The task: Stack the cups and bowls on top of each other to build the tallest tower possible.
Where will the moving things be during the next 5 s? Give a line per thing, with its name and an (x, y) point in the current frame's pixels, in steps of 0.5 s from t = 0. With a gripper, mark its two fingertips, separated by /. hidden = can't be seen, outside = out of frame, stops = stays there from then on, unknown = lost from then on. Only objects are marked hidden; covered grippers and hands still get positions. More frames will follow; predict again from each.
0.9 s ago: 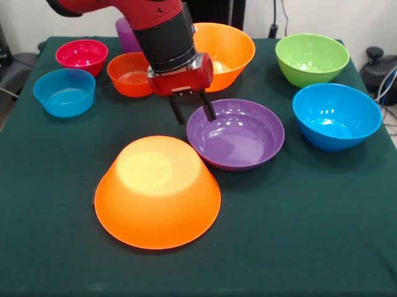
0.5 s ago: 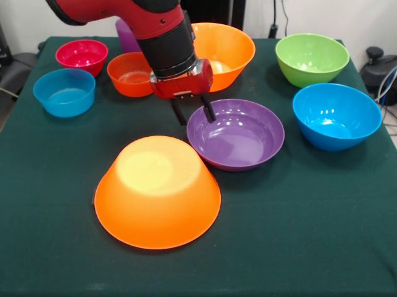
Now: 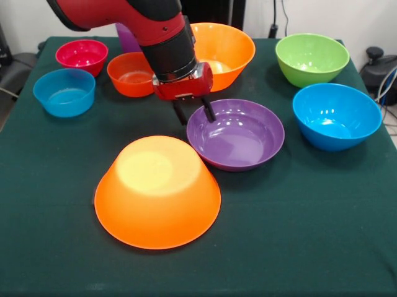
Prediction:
shallow purple bowl: (236, 135) (233, 129) (239, 124) (228, 123) stops
gripper: (210, 121)/(191, 124) (209, 122)/(201, 123) (205, 124)/(205, 124) (190, 122)/(190, 122) (176, 106)/(176, 106) (181, 93)/(172, 95) (190, 92)/(169, 97) (194, 96)/(174, 101) (185, 93)/(165, 98) (183, 92)/(162, 96) (191, 98)/(170, 102)

